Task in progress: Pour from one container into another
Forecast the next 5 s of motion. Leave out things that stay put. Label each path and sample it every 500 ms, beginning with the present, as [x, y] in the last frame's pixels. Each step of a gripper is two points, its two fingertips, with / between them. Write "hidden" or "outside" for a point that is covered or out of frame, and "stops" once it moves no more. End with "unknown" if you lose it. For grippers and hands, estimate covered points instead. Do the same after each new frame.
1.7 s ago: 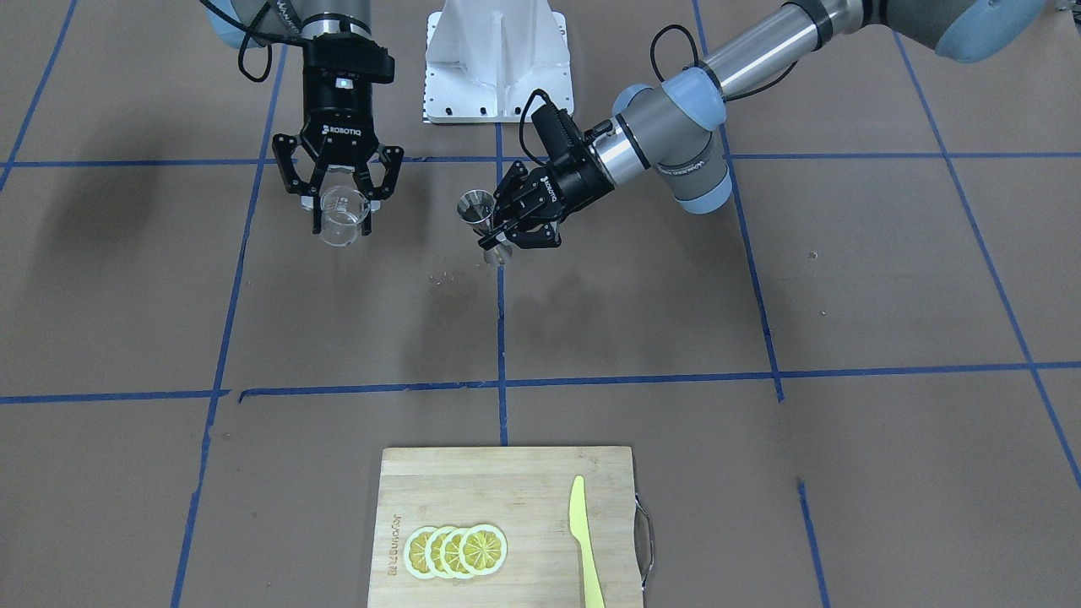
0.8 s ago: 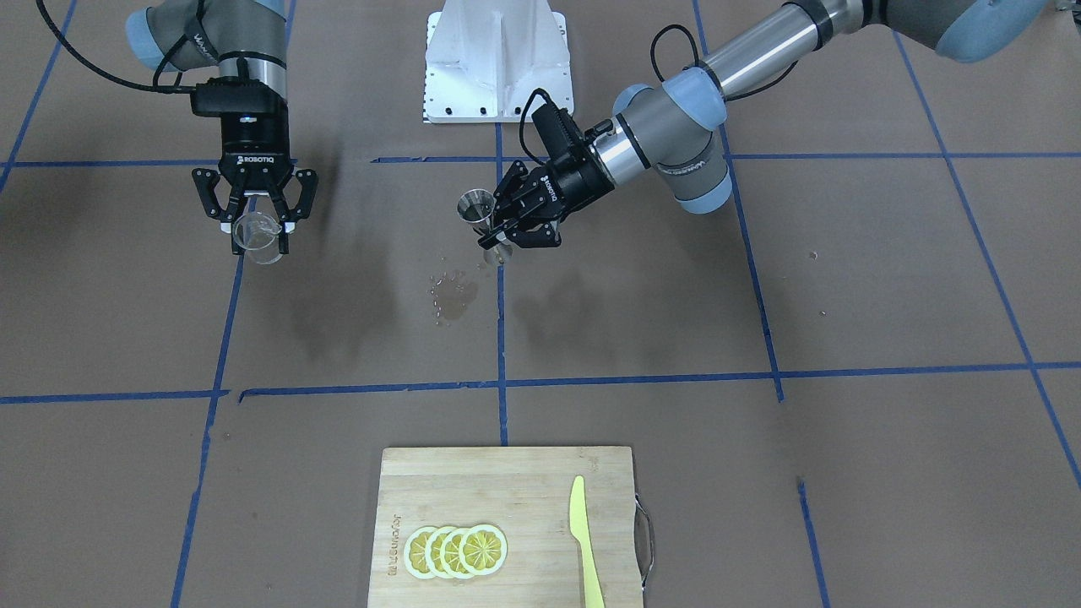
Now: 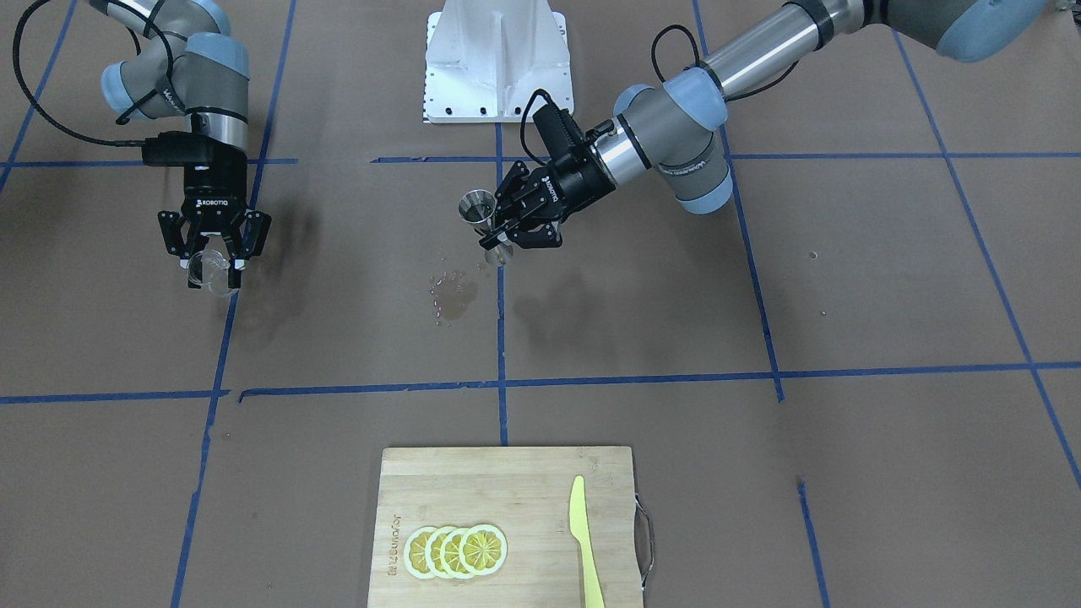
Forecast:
robot's right gripper: [226, 295]/[190, 295] [230, 294]/[195, 293] [233, 290]/[198, 289] [234, 289]/[199, 289] [238, 288]/[204, 287] [242, 287]/[207, 286] [259, 279]/[196, 279] [260, 277]/[196, 277] [247, 274]/[182, 275] [256, 260]/[187, 262] [245, 283]/[173, 287]

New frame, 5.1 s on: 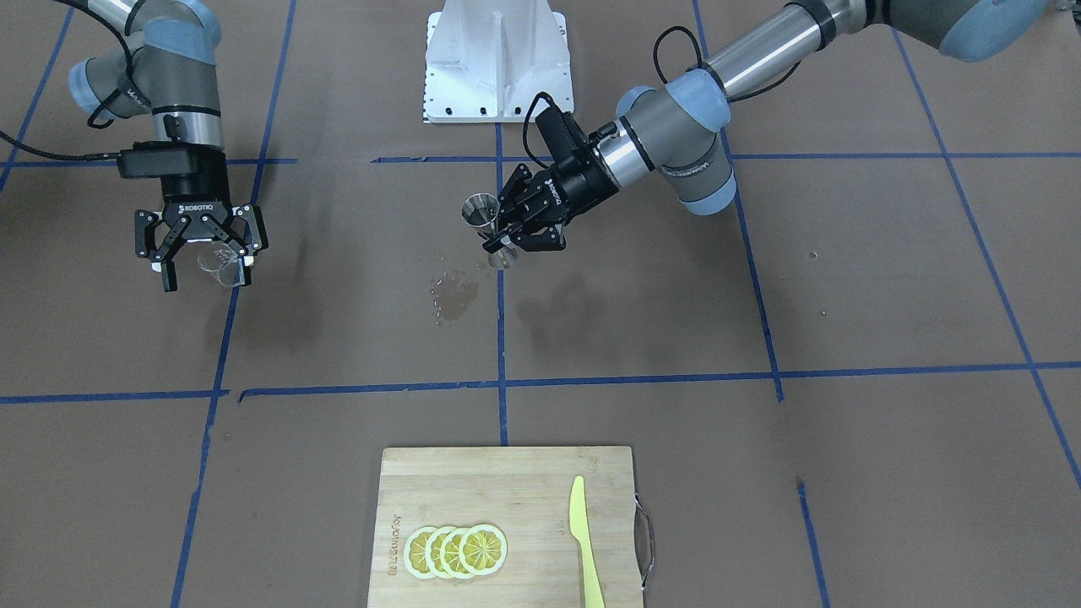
steel double-cone jigger: [490, 230] [493, 227] [496, 225] [516, 223] [597, 222] [675, 217] [751, 201] [802, 191] [806, 191] [808, 197] [810, 206]
robot's left gripper: [486, 249]/[482, 238] [485, 247]/[481, 236] [487, 245]/[483, 234] [502, 244]/[498, 233] [568, 239]/[561, 229] [681, 239]/[672, 229] [756, 209]/[747, 198] [803, 218]/[792, 209] [797, 216]/[785, 209] [805, 217]/[793, 212] [810, 226]/[798, 222]
robot's right gripper: [238, 293]/[165, 298] [178, 320]/[101, 331] [43, 312]/outside outside outside outside outside outside outside outside outside

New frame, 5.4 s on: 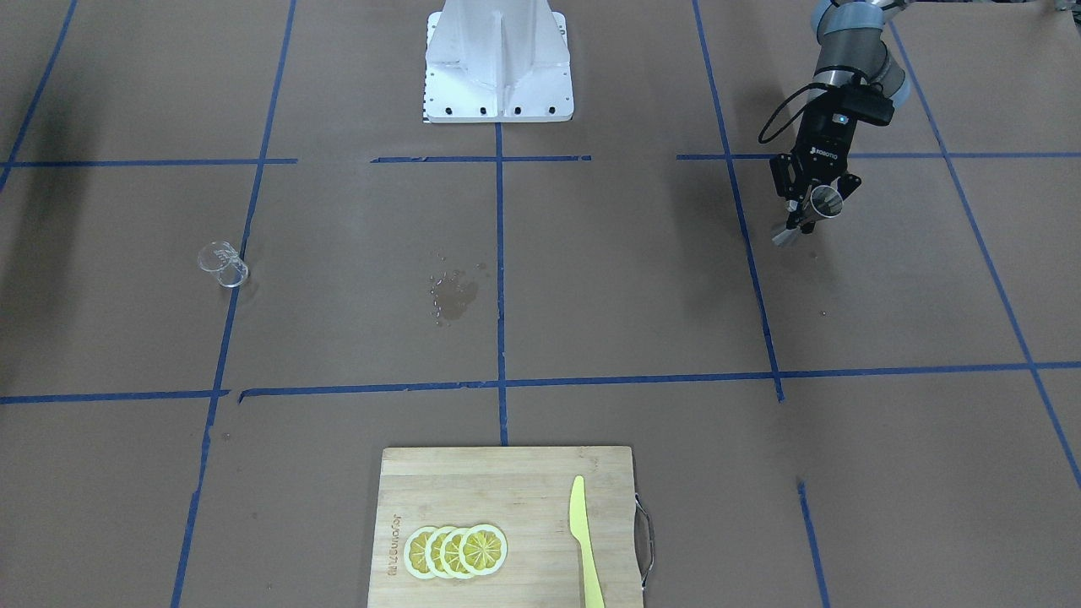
steel double-cone jigger: [811, 213] [812, 217] [805, 222] [799, 227] [797, 229] [795, 231] [789, 232] stops
robot's left gripper: [805, 235]/[793, 231] [807, 239]/[795, 235] [806, 243]/[794, 240] [794, 247]/[781, 244] [793, 248]/[780, 246] [793, 250]/[780, 247] [783, 252]/[771, 249] [779, 252]/[767, 249] [794, 251]/[753, 243] [801, 242]/[746, 229] [816, 224]/[759, 209]

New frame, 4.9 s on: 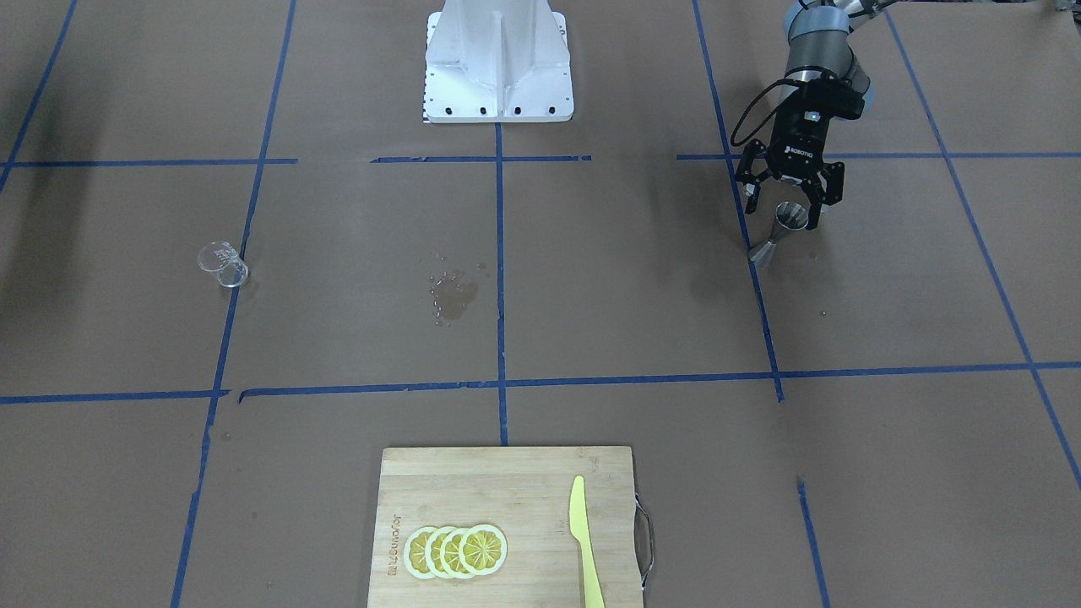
robot's left gripper: [809, 230]/[753, 215] [821, 212]/[762, 195] [820, 209]/[759, 186] [879, 244]/[812, 217] [1019, 277]/[940, 247] outside outside outside outside outside outside

